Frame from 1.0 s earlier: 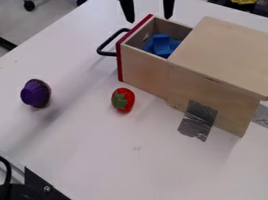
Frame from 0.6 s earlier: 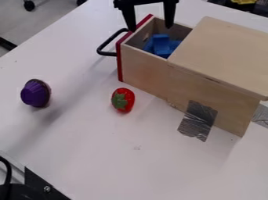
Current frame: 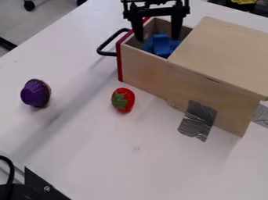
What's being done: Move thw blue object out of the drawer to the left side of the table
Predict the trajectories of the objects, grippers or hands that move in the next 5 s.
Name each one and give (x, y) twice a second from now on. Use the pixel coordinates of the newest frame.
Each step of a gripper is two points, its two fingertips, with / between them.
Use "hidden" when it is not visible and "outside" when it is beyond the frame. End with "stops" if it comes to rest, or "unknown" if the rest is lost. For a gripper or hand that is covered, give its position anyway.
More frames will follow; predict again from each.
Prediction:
blue block: (162, 46) (162, 46) (162, 46) (161, 46) (161, 46) (160, 46) (159, 43) (158, 41) (149, 40) (138, 39) (127, 38)
black robot gripper: (140, 41)/(175, 39) (139, 46)/(173, 44) (141, 52)/(174, 52) (142, 55)/(174, 56) (142, 55)/(173, 56) (142, 55)/(172, 56) (144, 52)/(171, 52) (145, 50)/(170, 48) (136, 49)/(161, 47) (125, 49)/(151, 47) (113, 50)/(140, 46)

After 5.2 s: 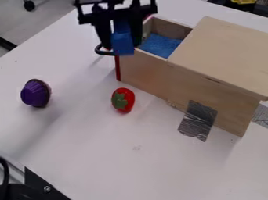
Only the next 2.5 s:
blue block: (122, 38) (102, 61) (82, 83) (61, 106) (59, 119) (61, 128)
black robot gripper: (108, 50)/(136, 46) (89, 73)/(116, 68) (69, 96)/(96, 90) (49, 119)/(76, 112) (47, 132)/(73, 126) (49, 140)/(74, 134)

